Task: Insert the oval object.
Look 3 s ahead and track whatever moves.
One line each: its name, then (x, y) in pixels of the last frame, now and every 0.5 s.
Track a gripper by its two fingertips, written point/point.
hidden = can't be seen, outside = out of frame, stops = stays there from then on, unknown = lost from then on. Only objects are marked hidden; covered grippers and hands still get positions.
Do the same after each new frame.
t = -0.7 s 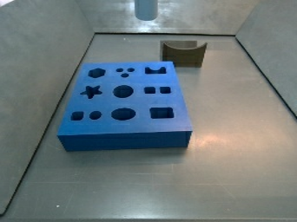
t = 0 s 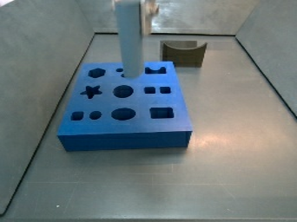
light blue oval peg: (130, 38) (127, 73) (124, 80) (121, 88) (119, 94) hidden hidden
robot gripper: (146, 32)/(120, 29) (140, 72)/(122, 63) (134, 81)/(121, 70) (128, 90)/(120, 77) (123, 99)/(119, 85) (122, 109)/(119, 95) (121, 115)/(119, 102)

